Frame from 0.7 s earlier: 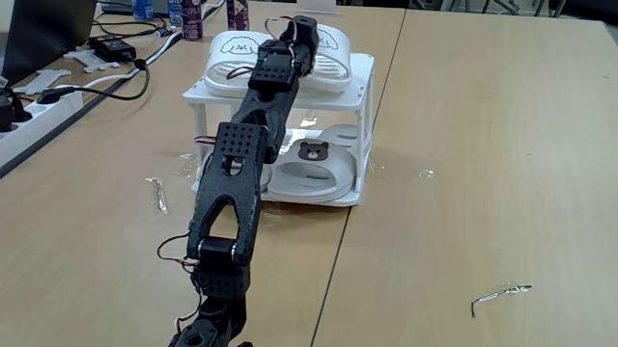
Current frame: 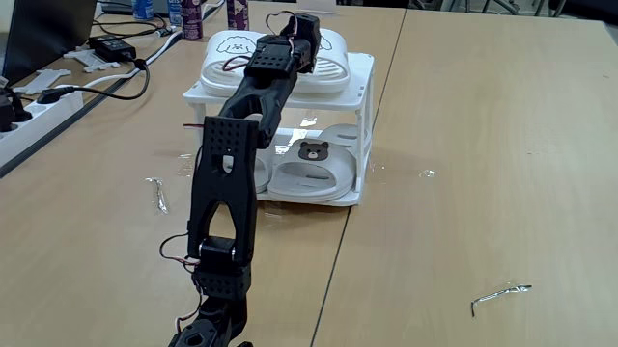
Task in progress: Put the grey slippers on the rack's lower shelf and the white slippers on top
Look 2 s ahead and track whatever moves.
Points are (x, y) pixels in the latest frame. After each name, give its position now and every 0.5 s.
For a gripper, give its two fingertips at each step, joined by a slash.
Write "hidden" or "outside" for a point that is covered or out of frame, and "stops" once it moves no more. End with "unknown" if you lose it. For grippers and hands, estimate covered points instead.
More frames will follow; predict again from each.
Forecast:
gripper: (318, 30)/(314, 49) (310, 39)/(305, 59) outside (248, 48)/(248, 48) (174, 98)/(174, 98)

